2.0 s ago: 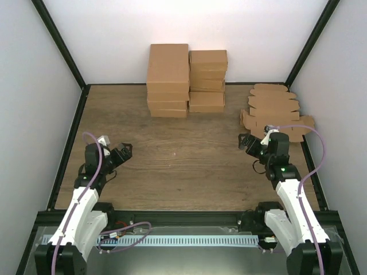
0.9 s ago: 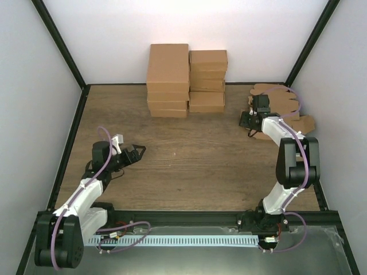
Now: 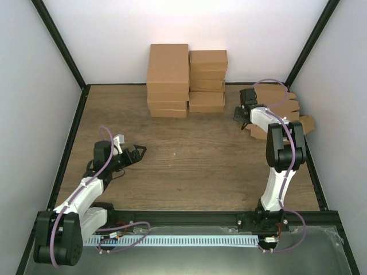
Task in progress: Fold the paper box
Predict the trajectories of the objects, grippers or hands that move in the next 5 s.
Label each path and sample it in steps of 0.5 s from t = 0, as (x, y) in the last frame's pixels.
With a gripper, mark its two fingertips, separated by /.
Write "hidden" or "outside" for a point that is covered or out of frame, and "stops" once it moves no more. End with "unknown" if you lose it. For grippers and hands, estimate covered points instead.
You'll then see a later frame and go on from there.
flat cardboard box blank: (275, 113) (276, 114) (273, 100) (250, 104) (221, 121) (217, 132) (213, 144) (210, 156) stops
robot's left gripper: (134, 153)/(146, 148) (133, 153)/(146, 148) (133, 151)/(146, 145) (133, 151)/(146, 145) (134, 150)/(146, 145) (133, 150)/(145, 144) (133, 150)/(145, 144) (143, 153)/(155, 149) (156, 164)/(170, 160) (162, 160)/(176, 155) (164, 155)/(178, 150)
robot's right gripper: (242, 116)/(246, 117) (251, 109)/(252, 109) (261, 90)/(262, 91) (252, 102)/(252, 102) (234, 115)/(234, 115) (274, 89)/(275, 89) (221, 128)/(226, 128) (203, 136)/(220, 138) (219, 144)/(236, 149) (222, 149)/(237, 158) (228, 162)/(242, 176)

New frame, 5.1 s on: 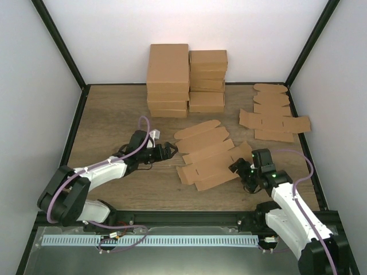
flat cardboard box blank: (210, 156) (210, 156) (210, 156) (210, 155) (209, 149) (204, 148) (197, 155) (194, 157) (192, 157) (190, 158) (187, 162)
robot's left gripper: (164, 153)/(178, 149) (164, 150)/(177, 146) (163, 150)/(177, 147) (162, 152)/(176, 148) (157, 141)/(173, 138) (154, 128)/(170, 126) (162, 133)/(176, 131) (165, 135)/(177, 134) (167, 142)/(170, 142) (162, 141)/(162, 141) (163, 146)/(163, 146)
robot's right gripper: (230, 167)/(242, 181) (233, 172)/(245, 187) (230, 170)/(237, 181) (230, 174)/(232, 178) (234, 165)/(235, 166) (229, 152)/(229, 152) (227, 157)/(227, 157) (226, 158)/(226, 158) (225, 160)/(225, 160) (219, 162)/(222, 163) (213, 160)/(220, 163)

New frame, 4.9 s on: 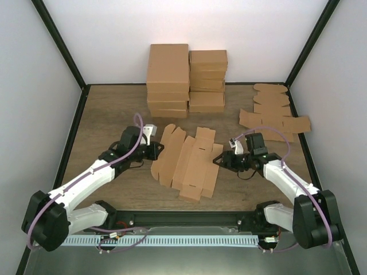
flat cardboard box blank: (187, 162) (185, 160) (184, 162) (185, 164) (185, 166) (184, 160) (177, 157) (177, 151) (178, 146) (179, 143) (184, 148)
robot's left gripper: (164, 146)/(164, 146) (162, 147)/(162, 147) (160, 147)/(161, 147) (160, 149)/(160, 149) (159, 152)/(159, 152) (152, 150)/(161, 151) (138, 128)/(157, 128) (146, 122)/(165, 133) (143, 124)/(161, 137) (150, 125)/(166, 140) (150, 130)/(166, 143)
robot's right gripper: (213, 161)/(220, 164) (216, 146)/(231, 148) (213, 152)/(227, 155) (212, 162)/(223, 165) (211, 167)/(215, 169) (212, 162)/(212, 162) (207, 156)/(207, 156) (205, 152)/(205, 152) (204, 152)/(204, 151) (202, 141)/(202, 141) (208, 139)/(208, 138)

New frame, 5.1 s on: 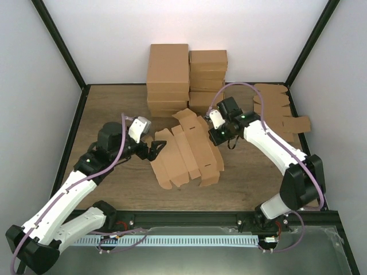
flat cardboard box blank: (186, 151) (183, 179) (176, 176) (173, 177) (173, 177) (173, 177) (173, 177) (173, 177) (177, 177) (182, 177) (182, 177)
robot's left gripper: (150, 130)/(166, 142) (147, 132)/(163, 143) (131, 132)/(150, 136) (139, 133)/(157, 140) (147, 133)/(164, 138) (148, 131)/(165, 134) (145, 132)/(163, 135) (143, 132)/(161, 135) (142, 131)/(160, 134) (144, 131)/(162, 133) (145, 137)/(162, 138)
robot's right gripper: (210, 139)/(211, 138) (191, 151)/(191, 151) (173, 148)/(175, 139) (174, 157)/(183, 148) (191, 189)/(191, 189) (194, 197)/(194, 197) (207, 178)/(207, 178) (191, 188)/(191, 188) (200, 195)/(200, 195) (214, 174)/(214, 174) (205, 182)/(206, 182)

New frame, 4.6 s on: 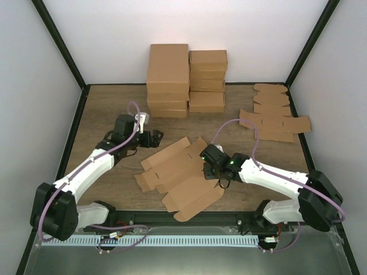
flat cardboard box blank: (182, 177) (182, 177) (182, 177) (181, 176) (181, 176) (181, 176) (181, 177) (182, 179) (184, 181) (186, 184) (188, 186)
robot's left gripper: (145, 132)/(163, 134) (145, 137)/(162, 138) (155, 142)/(169, 143) (162, 149)/(172, 150) (166, 150)/(174, 152) (167, 150)/(174, 152) (169, 151)/(177, 155) (175, 156)/(184, 162) stops
robot's right gripper: (210, 170)/(210, 170) (204, 186)/(204, 186) (200, 193)/(200, 193) (200, 194)/(200, 194) (199, 193)/(199, 193) (199, 193)/(199, 193) (199, 192)/(199, 192) (199, 191)/(199, 191) (192, 181)/(195, 181) (192, 174)/(196, 176) (201, 192)/(201, 192)

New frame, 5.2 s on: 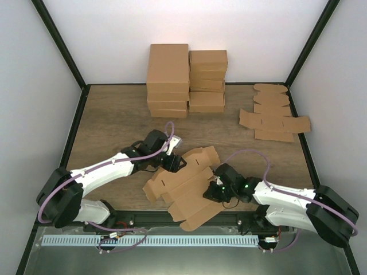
robot's left gripper: (177, 159)/(186, 164) (177, 162)/(186, 166) (176, 161)/(185, 165) (175, 160)/(184, 164) (175, 160)/(183, 164) (175, 162)/(182, 165) (175, 162)/(182, 165) (175, 162)/(182, 165) (175, 162)/(182, 165) (172, 162)/(182, 167) (165, 150)/(182, 158)
robot's right gripper: (203, 195)/(204, 195) (197, 191)/(197, 191) (195, 182)/(195, 182) (195, 175)/(197, 176) (190, 166)/(194, 169) (184, 157)/(188, 161) (183, 157)/(187, 162) (184, 157)/(186, 160) (183, 157)/(184, 158) (184, 159)/(184, 159) (189, 162)/(189, 162)

